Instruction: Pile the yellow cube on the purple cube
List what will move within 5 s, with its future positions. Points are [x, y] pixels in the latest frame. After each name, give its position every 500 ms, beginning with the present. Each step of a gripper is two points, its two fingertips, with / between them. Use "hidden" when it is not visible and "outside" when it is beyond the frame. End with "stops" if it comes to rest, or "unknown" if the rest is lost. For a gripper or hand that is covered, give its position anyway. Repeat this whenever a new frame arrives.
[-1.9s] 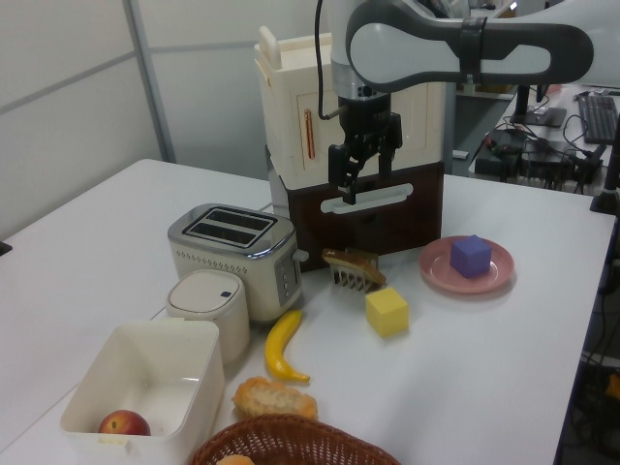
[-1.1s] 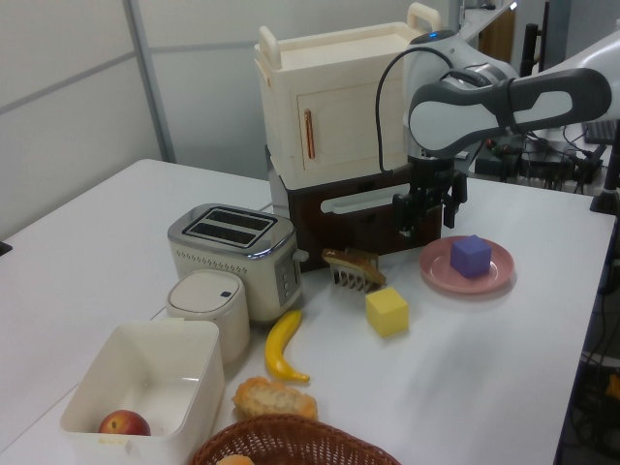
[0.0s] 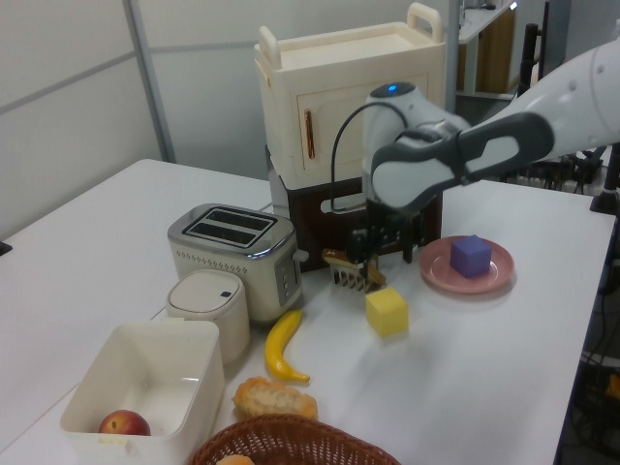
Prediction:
yellow cube: [387, 312] [387, 312] [387, 312] [387, 312] [387, 312] [388, 312] [391, 296] [418, 242] [474, 201] [480, 213] [470, 222]
gripper: [406, 261]/[365, 274] [396, 281]/[355, 293] [395, 286]/[355, 299] [399, 293]/[359, 306] [405, 291]/[365, 304] [408, 298]/[368, 312] [400, 303]/[376, 312] [429, 227]/[404, 232] [496, 197]/[471, 203] [491, 210]/[468, 216] [477, 218]/[456, 225]

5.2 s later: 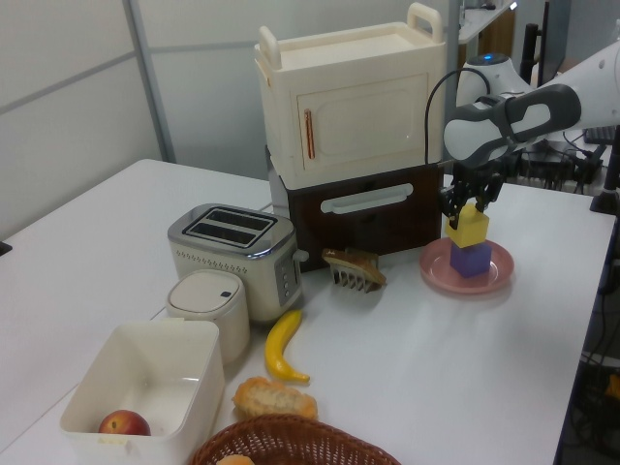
gripper: [477, 220]/[455, 227] [478, 224]/[456, 232] [480, 226]/[458, 233] [482, 226]/[461, 233] [489, 222]/[456, 235] [489, 205]/[453, 218] [455, 156]/[418, 173] [389, 195]/[355, 217] [388, 188]/[353, 209] [387, 182]/[353, 201] [384, 184]/[351, 203]

